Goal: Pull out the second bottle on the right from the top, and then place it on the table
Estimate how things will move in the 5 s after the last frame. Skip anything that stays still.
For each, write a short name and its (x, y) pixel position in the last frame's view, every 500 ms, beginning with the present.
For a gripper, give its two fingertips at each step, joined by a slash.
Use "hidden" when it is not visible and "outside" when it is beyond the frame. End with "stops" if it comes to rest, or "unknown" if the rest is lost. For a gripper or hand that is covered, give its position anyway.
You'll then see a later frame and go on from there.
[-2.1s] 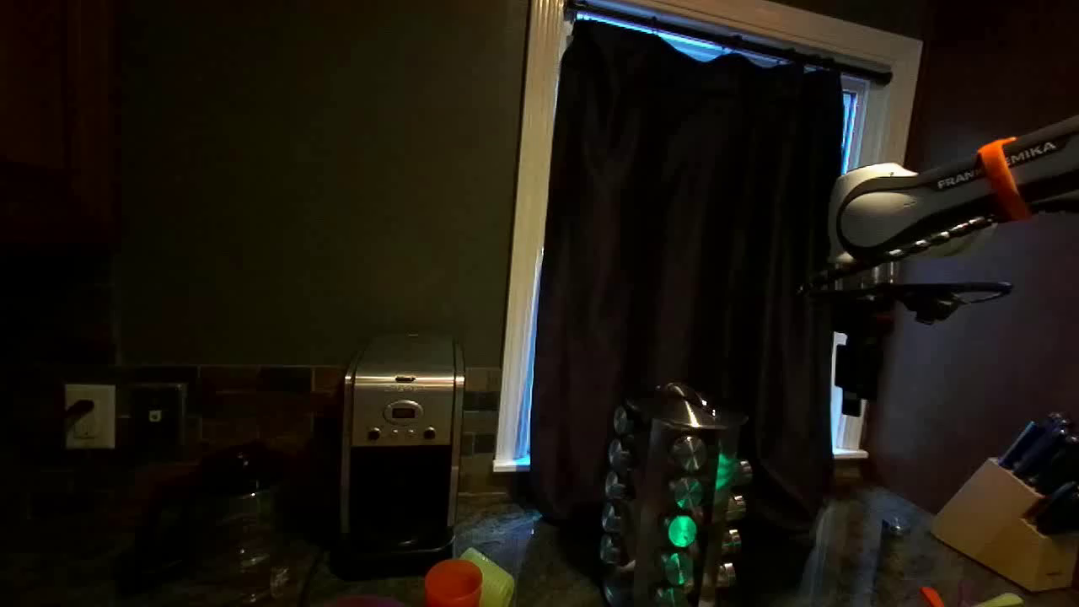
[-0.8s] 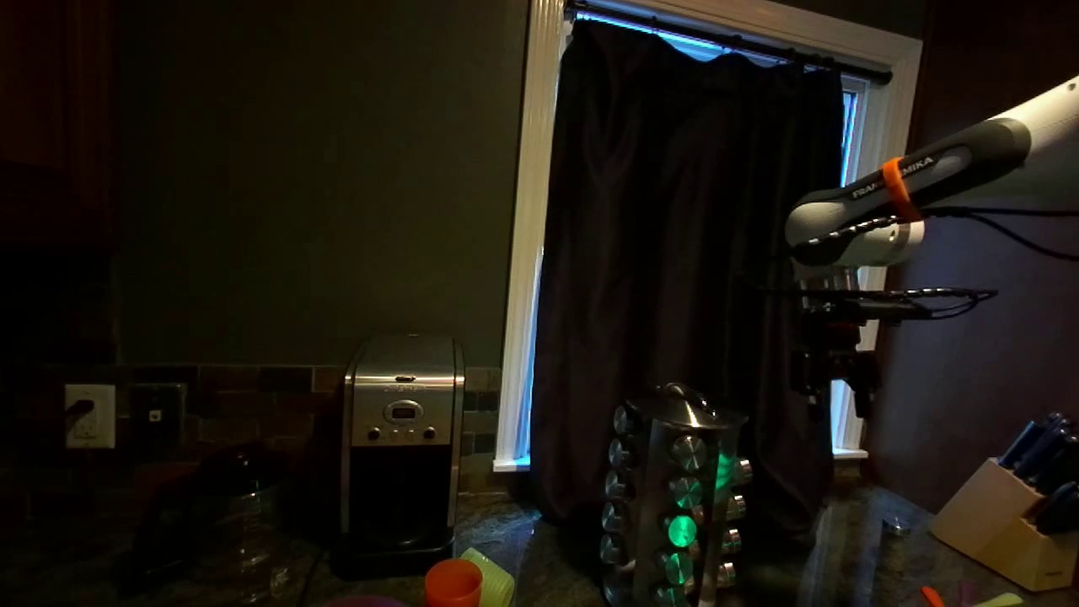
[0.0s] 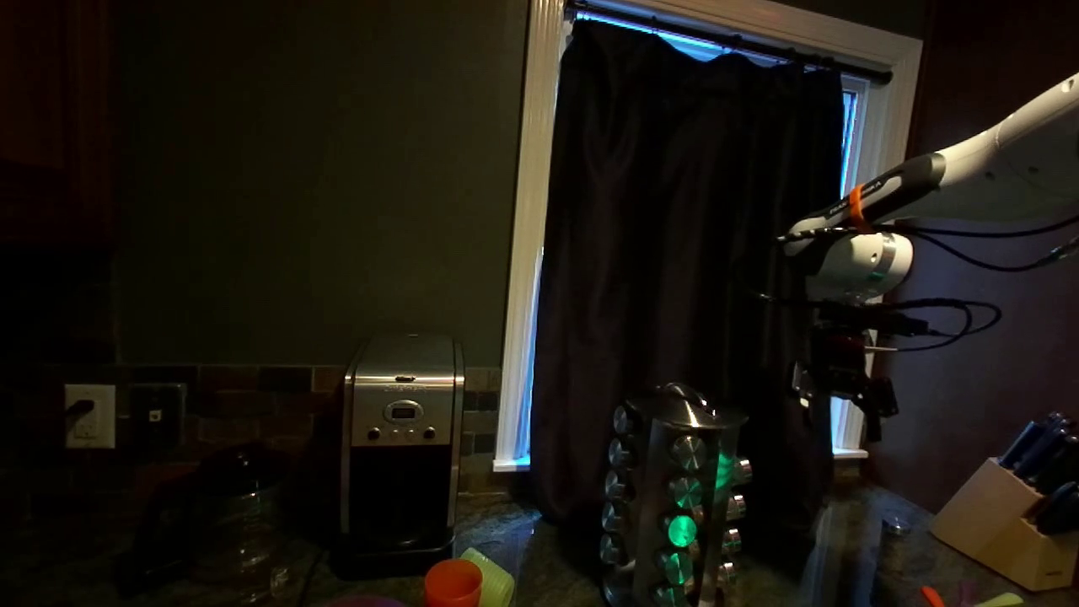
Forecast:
gripper: (875, 442)/(815, 429) (850, 436)/(787, 415) (824, 434)/(769, 412) (823, 434)/(768, 412) (825, 456)/(771, 434) (817, 476)/(766, 449) (820, 506)/(766, 472) (817, 508)/(764, 474) (789, 516)/(745, 480) (773, 522)/(732, 485) (749, 523)/(718, 494)

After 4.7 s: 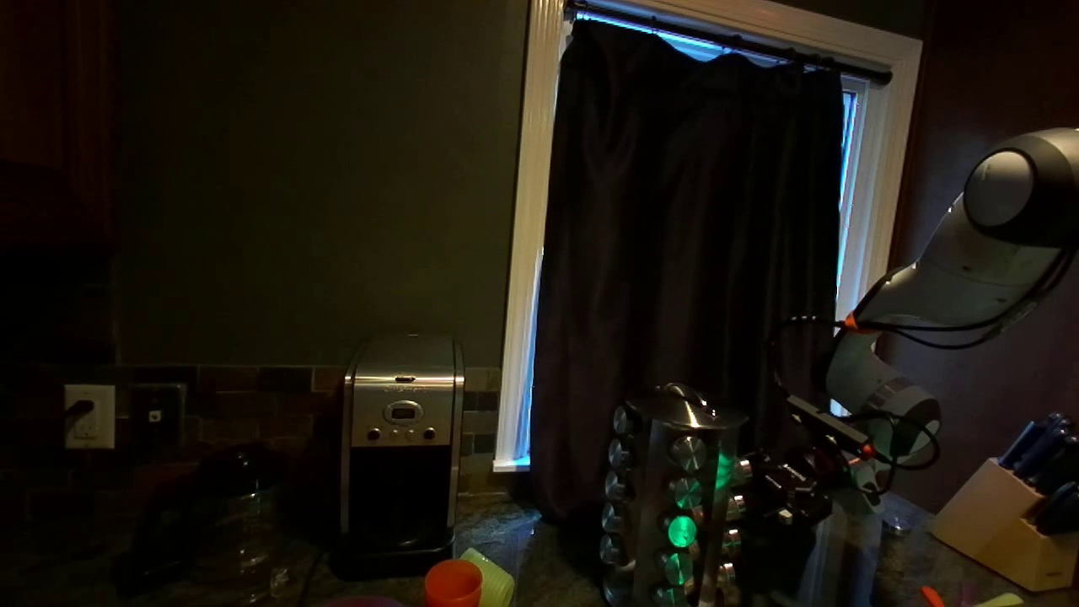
gripper: (763, 523)/(724, 487) (743, 522)/(719, 499) (744, 525)/(718, 500) (741, 522)/(717, 497) (738, 516)/(716, 491) (739, 514)/(716, 489) (737, 515)/(717, 493) (737, 512)/(720, 492) (744, 510)/(725, 491) (750, 506)/(731, 487) (758, 506)/(739, 486)

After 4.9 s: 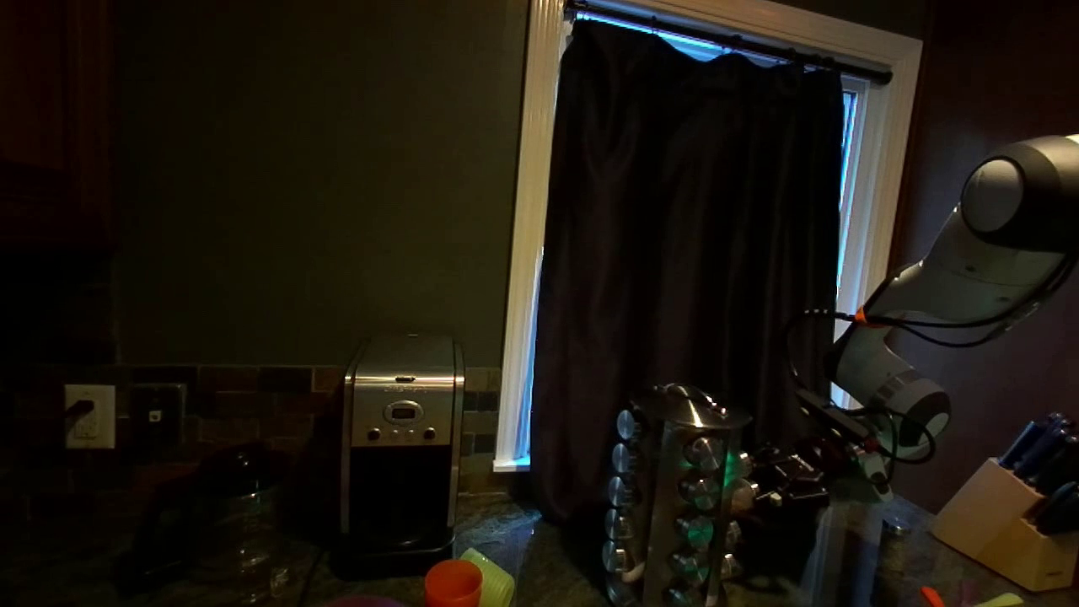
glass spice bottle with silver cap: (735, 499) (741, 497) (749, 497) (760, 500) (777, 510) (802, 532) (816, 535) (822, 532) (836, 549) (852, 567) (863, 569)
gripper: (755, 506)/(737, 487) (762, 506)/(742, 487) (767, 503)/(748, 484) (782, 499)/(764, 480) (798, 514)/(779, 494) (821, 530)/(802, 509) (835, 530)/(814, 509) (836, 529)/(815, 508) (840, 514)/(820, 493) (863, 526)/(842, 505) (860, 519)/(838, 500)

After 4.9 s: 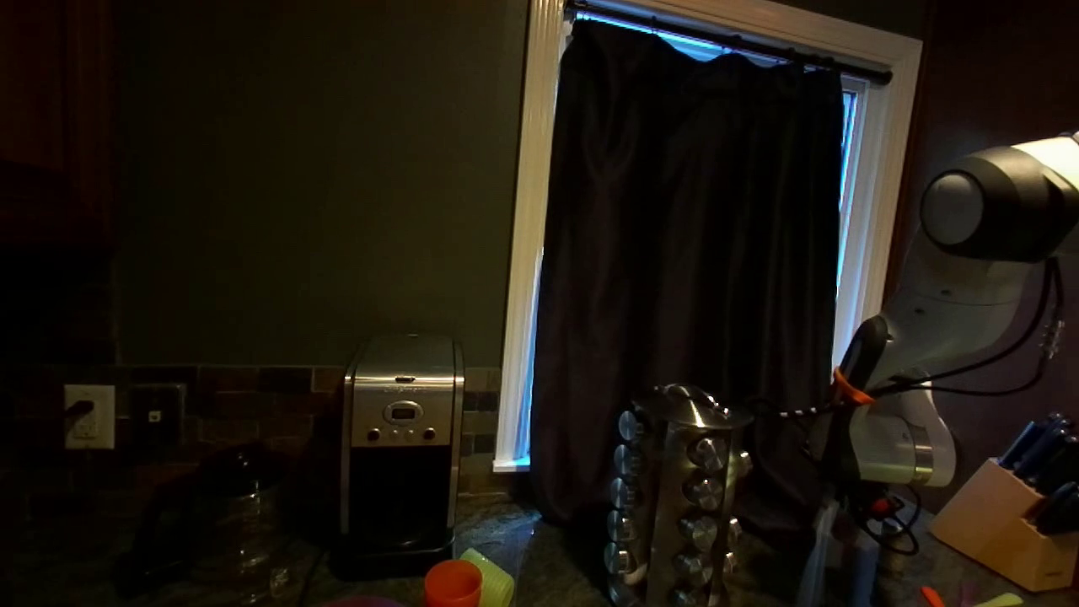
glass spice bottle with silver cap: (863, 570) (861, 565) (861, 559) (865, 552) stops
gripper: (861, 519)/(839, 500) (865, 522)/(842, 504) (871, 524)/(848, 507) (877, 525)/(855, 508) (885, 527)/(863, 510) (883, 533)/(862, 515) (879, 537)/(859, 519) (881, 540)/(862, 522) (890, 543)/(853, 510) (880, 539)/(836, 508) (910, 528)/(848, 504)

